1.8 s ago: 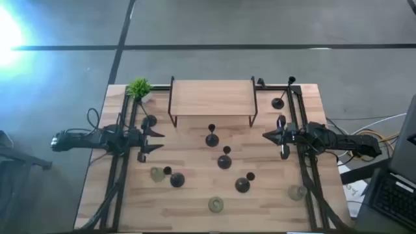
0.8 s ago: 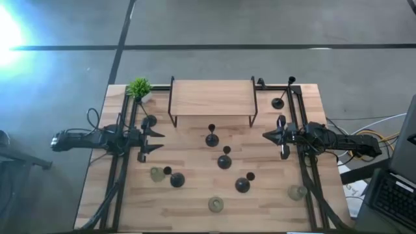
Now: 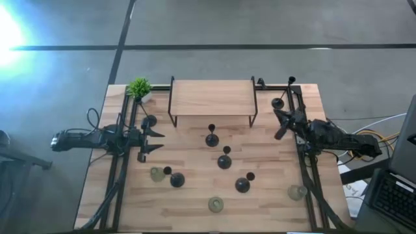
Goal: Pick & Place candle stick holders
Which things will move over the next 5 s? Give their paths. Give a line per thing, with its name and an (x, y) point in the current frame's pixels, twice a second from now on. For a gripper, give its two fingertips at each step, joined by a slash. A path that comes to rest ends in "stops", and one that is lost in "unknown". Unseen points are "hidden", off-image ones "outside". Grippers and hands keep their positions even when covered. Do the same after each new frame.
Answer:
black candlestick holder: (283, 94) (283, 94) (283, 94) (283, 94) (283, 94) (283, 94) (283, 94) (283, 93) (283, 82) (266, 76) (249, 74)
robot's right gripper: (274, 109)/(274, 109) (286, 101)/(292, 99) (283, 99)/(289, 98) (280, 95)/(287, 94) (281, 93)/(288, 92) (280, 87)/(287, 87) (283, 86)/(286, 86) (284, 86)/(284, 86) (283, 76)/(283, 76) (265, 70)/(265, 70) (241, 69)/(241, 69)

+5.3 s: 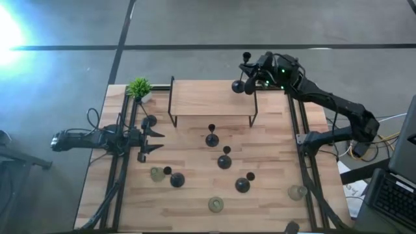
robot's right gripper: (240, 66)/(241, 66) (243, 63)/(243, 63) (241, 63)/(241, 63) (244, 64)/(244, 64) (245, 63)/(245, 63) (244, 65)/(246, 63) (244, 67)/(249, 63) (257, 76)/(261, 70) (261, 110)/(261, 105) (262, 149)/(261, 147) (259, 164)/(258, 162)

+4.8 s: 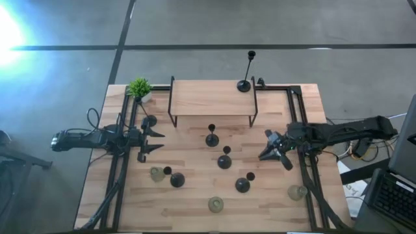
black candlestick holder: (245, 182) (245, 182) (245, 182) (242, 173) (239, 165) (233, 150) (222, 124) (211, 99) (213, 79) stops
robot's right gripper: (259, 160)/(259, 158) (257, 167)/(255, 163) (251, 180)/(247, 175) (246, 184)/(245, 182) (244, 176)/(244, 176) (239, 158)/(239, 158) (237, 133)/(237, 133) (209, 91)/(209, 91) (210, 71)/(210, 70) (213, 69)/(213, 69) (208, 70)/(208, 70)

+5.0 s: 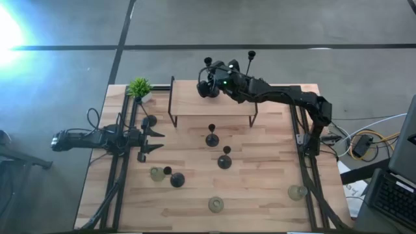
robot's right gripper: (208, 70)/(208, 70) (210, 68)/(210, 68) (212, 66)/(213, 66) (214, 63)/(214, 63) (212, 63)/(212, 63) (212, 65)/(213, 64) (211, 66)/(216, 63) (211, 72)/(218, 67) (231, 105)/(235, 98) (259, 127)/(259, 124) (268, 136)/(268, 136)

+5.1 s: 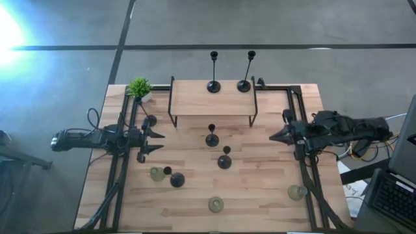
robot's left gripper: (166, 139)/(165, 147) (166, 138)/(165, 146) (163, 125)/(164, 132) (161, 120)/(163, 127) (154, 121)/(156, 127) (151, 118)/(154, 122) (149, 122)/(152, 124) (143, 117)/(147, 118) (140, 115)/(144, 116) (142, 116)/(147, 117) (139, 111)/(147, 113)

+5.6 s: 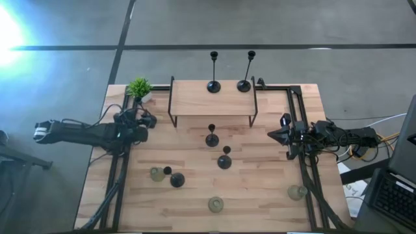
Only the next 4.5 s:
black candlestick holder: (146, 112) (145, 112) (144, 110) (140, 101) (136, 92) (137, 83) (156, 75) (176, 67) (180, 68) (182, 70)
robot's left gripper: (139, 109)/(148, 110) (138, 107)/(147, 107) (140, 104)/(146, 105) (144, 105)/(144, 105) (149, 94)/(149, 94) (150, 76)/(150, 76) (176, 66)/(176, 66) (184, 60)/(184, 60) (184, 62)/(184, 62) (185, 64)/(185, 64)

